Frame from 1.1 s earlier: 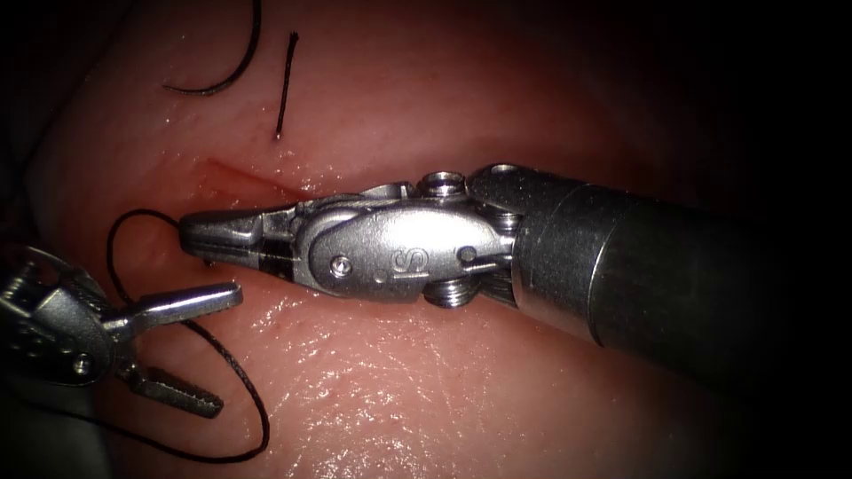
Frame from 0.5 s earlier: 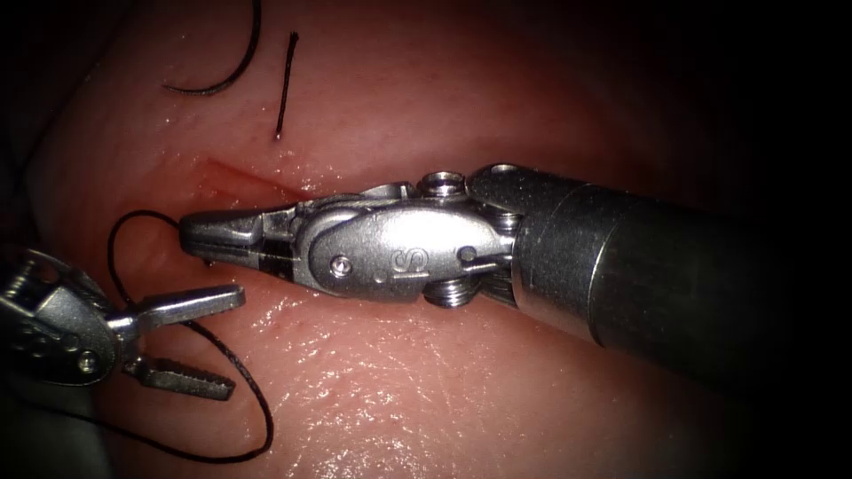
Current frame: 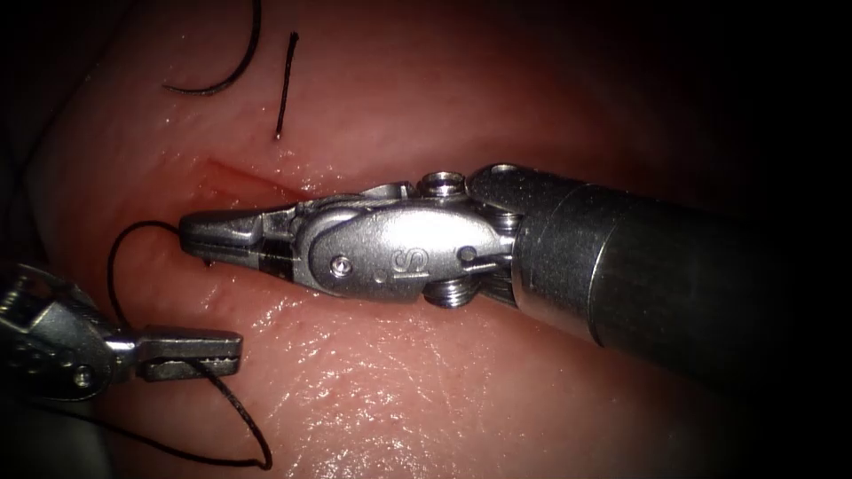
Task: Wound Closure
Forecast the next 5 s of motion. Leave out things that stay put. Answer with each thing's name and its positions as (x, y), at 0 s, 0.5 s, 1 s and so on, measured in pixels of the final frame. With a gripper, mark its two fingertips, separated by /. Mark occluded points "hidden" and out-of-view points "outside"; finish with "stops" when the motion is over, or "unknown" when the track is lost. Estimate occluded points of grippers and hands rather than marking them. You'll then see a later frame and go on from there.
black suture thread: (160, 335) (140, 335) (141, 336) (166, 343) (219, 353) (216, 351) (212, 350) (206, 353) (204, 350) (214, 341) (243, 320)
left gripper: (241, 343)/(238, 366) (241, 355)/(236, 379) (238, 354)/(231, 381) (268, 362)/(260, 388) (324, 380)/(314, 407) (321, 370)/(310, 397) (318, 361)/(308, 389) (320, 357)/(309, 385) (321, 355)/(310, 383) (319, 351)/(308, 380) (316, 304)/(299, 390)
right gripper: (180, 224)/(181, 243) (180, 224)/(181, 243) (215, 199)/(213, 225) (227, 232)/(233, 291) (223, 230)/(240, 325) (200, 244)/(229, 336) (176, 261)/(214, 342) (155, 278)/(186, 332) (148, 262)/(169, 317) (153, 263)/(162, 292) (195, 220)/(197, 238)

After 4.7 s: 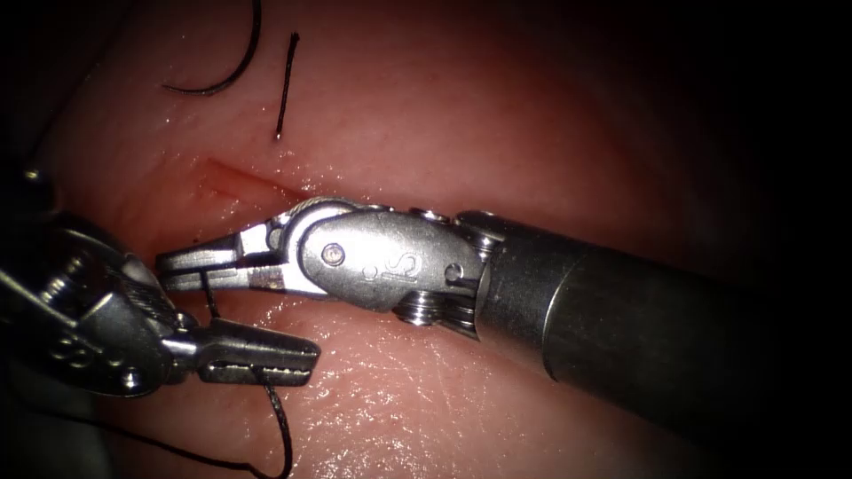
black suture thread: (218, 338) (260, 309) (268, 290) (276, 274) (282, 258) (285, 246) (275, 245) (257, 244) (230, 243) (185, 231) (140, 220)
left gripper: (318, 350)/(307, 379) (314, 273)/(293, 398) (325, 283)/(305, 392) (346, 304)/(325, 397) (377, 344)/(355, 417) (388, 379)/(367, 435) (356, 400)/(337, 451) (300, 415)/(289, 452) (245, 397)/(241, 414) (169, 325)/(166, 343) (93, 253)/(92, 271)
right gripper: (156, 263)/(160, 282) (221, 190)/(222, 209) (242, 156)/(243, 175) (257, 125)/(259, 143) (267, 98)/(268, 114) (276, 78)/(277, 94) (278, 72)/(280, 88) (280, 77)/(281, 93) (278, 104)/(280, 121) (268, 156)/(270, 174) (258, 208)/(260, 226)

